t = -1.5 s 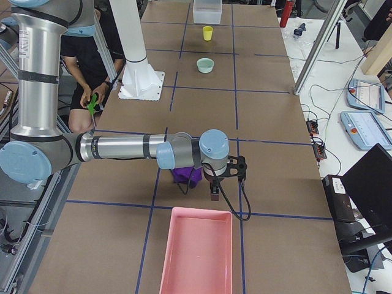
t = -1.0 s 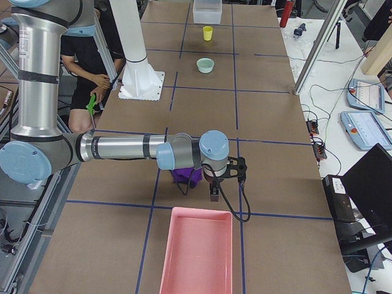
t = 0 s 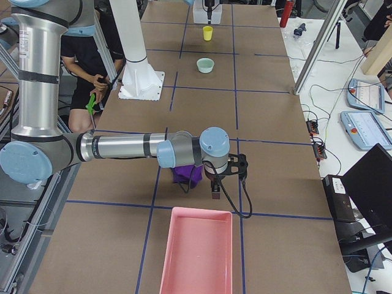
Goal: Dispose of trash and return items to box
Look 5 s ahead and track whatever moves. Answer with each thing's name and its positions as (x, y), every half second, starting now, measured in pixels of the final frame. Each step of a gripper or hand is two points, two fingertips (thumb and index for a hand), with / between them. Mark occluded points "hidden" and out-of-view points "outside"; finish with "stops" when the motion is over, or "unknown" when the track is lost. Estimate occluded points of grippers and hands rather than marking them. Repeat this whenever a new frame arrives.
purple cloth: (187, 173) (187, 173) (187, 173) (187, 173) (187, 173) (187, 173) (187, 173) (187, 171) (187, 166) (186, 160) (193, 160)
yellow cup: (208, 33) (208, 33) (208, 33) (210, 30) (214, 24) (218, 18) (225, 8) (231, 1) hidden hidden hidden
green-handled reacher tool: (92, 110) (92, 113) (92, 115) (82, 132) (64, 161) (46, 190) (37, 205) hidden hidden hidden hidden
hand on the left: (104, 78)/(107, 87) (100, 89)/(100, 97) (96, 100)/(94, 107) (90, 117)/(88, 125) (82, 141)/(80, 150) (75, 164)/(73, 175) (67, 184)/(64, 196) (61, 193)/(57, 205) outside outside outside
hand on the right: (91, 94)/(96, 103) (92, 95)/(97, 104) (93, 97)/(98, 105) (93, 103)/(96, 111) (92, 114)/(92, 122) (92, 125)/(87, 132) (91, 131)/(85, 138) outside outside outside outside
robot's left gripper: (209, 23)/(209, 26) (207, 28)/(206, 32) (207, 33)/(207, 35) (206, 32)/(206, 32) (208, 27)/(208, 27) (214, 22)/(214, 22) (225, 7)/(225, 7) outside outside outside outside
robot's right gripper: (216, 173)/(216, 195) (216, 174)/(216, 195) (217, 171)/(218, 192) (217, 166)/(218, 187) (211, 159)/(211, 178) (198, 162)/(196, 180) (190, 165)/(187, 181) (185, 170)/(182, 186) (183, 172)/(182, 178) (185, 163)/(184, 164) (191, 151)/(191, 152)

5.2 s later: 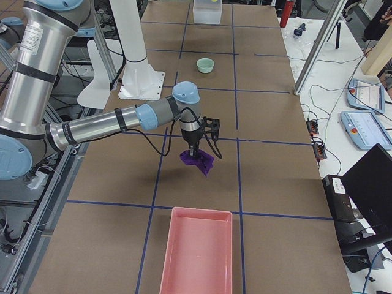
purple cloth: (198, 162) (200, 172) (202, 181) (199, 199) (195, 224) (194, 250) (195, 256) (195, 261) stops
robot's left gripper: outside (208, 6)/(208, 7) (206, 11)/(206, 11) (213, 8)/(210, 11) outside outside (222, 4)/(220, 8) (211, 20)/(210, 24) (204, 39)/(204, 44) (202, 53)/(203, 59) (202, 59)/(203, 65)
robot's right gripper: (196, 157)/(196, 158) (201, 168)/(201, 169) (201, 177)/(201, 178) (199, 190)/(199, 191) (189, 220)/(189, 222) (191, 247)/(191, 248) (200, 229)/(200, 245) (206, 209)/(204, 234) (213, 197)/(213, 220) (218, 176)/(218, 197) (218, 169)/(218, 189)

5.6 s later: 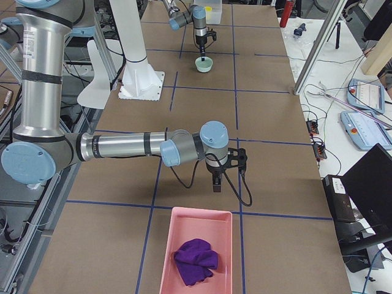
pale green bowl: (204, 64) (214, 47) (225, 29) (233, 13) (229, 2) (221, 2) (213, 4) (208, 5) stops
robot's left gripper: (203, 62)/(203, 62) (214, 44)/(214, 44) (225, 27)/(225, 27) (234, 11)/(234, 11) outside outside outside outside outside outside outside
robot's right gripper: (218, 169)/(218, 189) (217, 172)/(217, 192) (216, 177)/(216, 198) (213, 178)/(213, 200) (209, 174)/(209, 196) stops

